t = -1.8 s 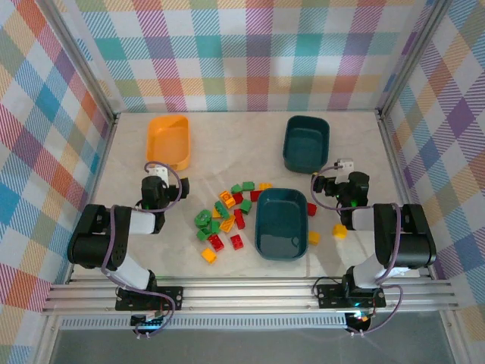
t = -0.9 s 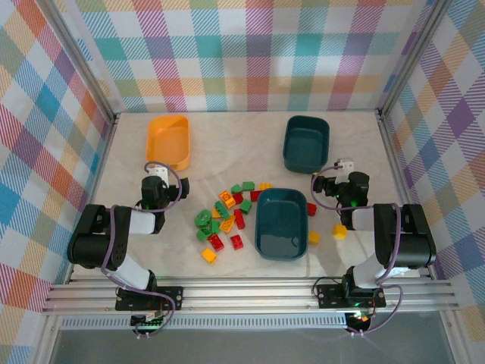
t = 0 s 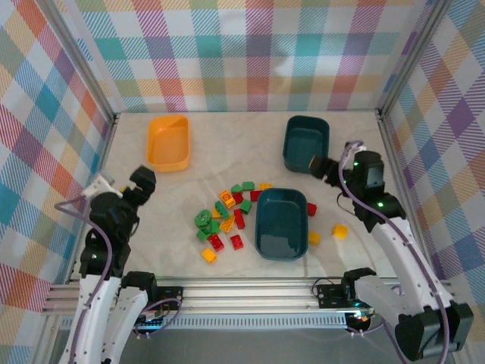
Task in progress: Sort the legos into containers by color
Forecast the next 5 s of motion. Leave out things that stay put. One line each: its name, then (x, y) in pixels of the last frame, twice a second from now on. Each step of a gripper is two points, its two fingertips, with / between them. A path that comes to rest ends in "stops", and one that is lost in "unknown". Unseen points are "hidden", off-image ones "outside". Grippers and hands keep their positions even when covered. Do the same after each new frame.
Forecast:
orange plastic container: (168, 143) (168, 143) (168, 143) (168, 143) (168, 143) (173, 142) (183, 141) (197, 141) (210, 142) stops
dark teal plastic container: (281, 224) (281, 224) (275, 205) (262, 179) (240, 142) (243, 140) (244, 143) (248, 143) stops
dark teal plastic container: (306, 144) (306, 144) (306, 144) (306, 144) (306, 144) (306, 144) (305, 144) (302, 143) (299, 143) (296, 144) (296, 145)
robot's left gripper: (128, 186)/(145, 167) (156, 220)/(171, 202) (152, 206)/(169, 186) (145, 155)/(161, 137) (136, 146)/(147, 135) (147, 151)/(157, 144) (171, 145)/(173, 144) (188, 144)/(189, 144) (190, 143)/(191, 143) (186, 144)/(195, 143) (177, 139)/(200, 130)
robot's right gripper: (315, 160)/(333, 165) (301, 222)/(312, 225) (302, 226)/(303, 226) (285, 178)/(286, 178) (259, 142)/(259, 142) (261, 142)/(268, 143) (309, 129)/(322, 133) (319, 153)/(328, 155) (317, 152)/(320, 153) (314, 156)/(317, 157) (308, 153)/(319, 157)

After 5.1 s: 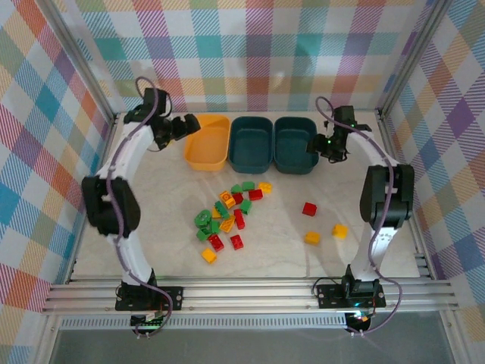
yellow square brick: (339, 231) (339, 231) (339, 231) (337, 230) (333, 224) hidden (297, 144) stops
robot's left gripper: (173, 140)/(196, 129) (169, 209)/(186, 193) (179, 225)/(194, 208) (180, 224)/(196, 207) (181, 227)/(198, 210) (178, 238)/(193, 220) (177, 237)/(193, 217) (173, 226)/(190, 206) (176, 225)/(192, 204) (180, 219)/(195, 198) (188, 215)/(201, 193)
robot's right gripper: (310, 150)/(323, 154) (331, 187)/(350, 198) (332, 221)/(349, 232) (330, 228)/(340, 234) (324, 212)/(333, 218) (299, 159)/(309, 162) (291, 139)/(305, 142) (294, 154)/(313, 159) (299, 193)/(319, 201) (301, 208)/(317, 216) (305, 210)/(315, 216)

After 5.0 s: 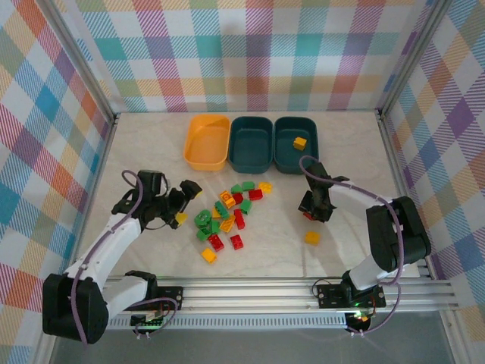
red square brick: (310, 214) hidden hidden (246, 154) stops
yellow square brick: (312, 237) (312, 237) (312, 237) (312, 237) (312, 237) (312, 237) (312, 237) (313, 239) (309, 226) (299, 175) (293, 151)
robot's left gripper: (188, 215)/(201, 193) (193, 210)/(209, 191) (188, 222)/(206, 203) (187, 223)/(206, 205) (194, 229)/(215, 216) (196, 255)/(215, 244) (194, 256)/(212, 245) (185, 249)/(206, 234) (185, 249)/(207, 234) (183, 241)/(204, 223) (193, 226)/(214, 214)
robot's right gripper: (305, 210)/(315, 216) (290, 183)/(299, 186) (250, 146)/(259, 146) (245, 143)/(260, 143) (279, 181)/(297, 182) (289, 189)/(308, 190) (300, 204)/(322, 208) (305, 236)/(322, 244) (307, 228)/(315, 231) (293, 143)/(300, 145) (292, 144)/(308, 148)

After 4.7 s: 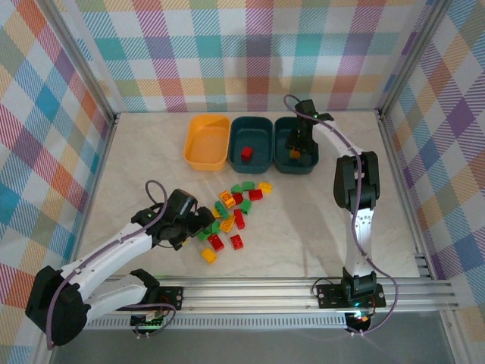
long green brick: (221, 209) (221, 209) (221, 209) (225, 207) (229, 196) (212, 150) (213, 148) hidden hidden (217, 151) (217, 151)
rounded green brick: hidden hidden (202, 218) (202, 218) (202, 218) (202, 218) (202, 218) (202, 218) (202, 218) (201, 216) (195, 207)
robot's left gripper: (187, 237)/(209, 221) (196, 220)/(215, 212) (211, 214)/(226, 207) (224, 213)/(229, 210) (228, 196)/(233, 194) (210, 147)/(215, 145) (205, 147)/(219, 140) (200, 184)/(218, 178) (187, 222)/(205, 218) (189, 219)/(207, 215) (179, 210)/(196, 202)
robot's right gripper: (291, 147)/(303, 150) (289, 144)/(305, 148) (287, 172)/(303, 176) (289, 174)/(304, 177) (290, 172)/(306, 176) (297, 182)/(313, 186) (305, 189)/(323, 193) (304, 196)/(321, 201) (296, 212)/(313, 218) (294, 209)/(311, 215) (295, 207)/(312, 212)

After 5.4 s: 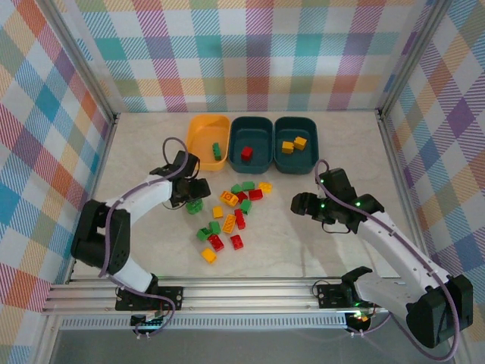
rounded green brick: (194, 206) (196, 207) (196, 208) (196, 209) (203, 182) (210, 154) (210, 151) stops
robot's left gripper: (182, 199)/(203, 192) (191, 203)/(211, 197) (193, 209)/(211, 203) (191, 208)/(204, 206) (198, 191)/(209, 189) (203, 143)/(213, 138) (201, 149)/(212, 143) (198, 155)/(214, 144) (182, 210)/(198, 195) (182, 199)/(198, 184) (183, 200)/(199, 185)
robot's right gripper: (294, 206)/(312, 211) (295, 206)/(313, 211) (293, 205)/(311, 211) (292, 204)/(310, 210) (292, 204)/(310, 209) (296, 202)/(315, 206) (288, 193)/(307, 196) (260, 211)/(274, 211) (238, 219)/(246, 218) (237, 219)/(245, 218) (250, 224)/(259, 223)

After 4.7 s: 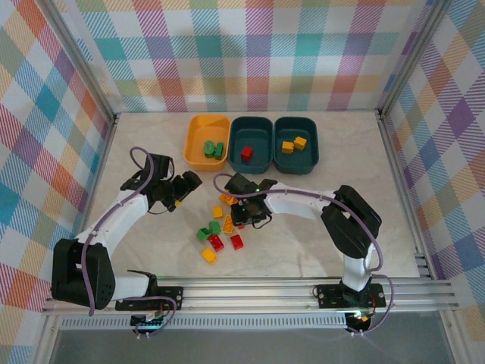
long red brick: (239, 219) (243, 223) (245, 225) hidden hidden hidden hidden hidden hidden (259, 143) (259, 143)
robot's left gripper: (182, 199)/(198, 184) (184, 200)/(199, 185) (184, 201)/(200, 186) (184, 201)/(200, 186) (184, 200)/(201, 185) (184, 200)/(200, 186) (192, 203)/(209, 190) (197, 210)/(218, 202) (199, 216)/(219, 208) (178, 211)/(194, 195) (177, 215)/(193, 199)
robot's right gripper: (238, 220)/(246, 219) (248, 223)/(260, 221) (242, 224)/(256, 216) (240, 226)/(254, 218) (239, 225)/(254, 216) (244, 223)/(249, 220) (253, 167)/(258, 165) (247, 147)/(254, 146) (253, 154)/(267, 151) (216, 199)/(230, 189) (220, 201)/(232, 191)

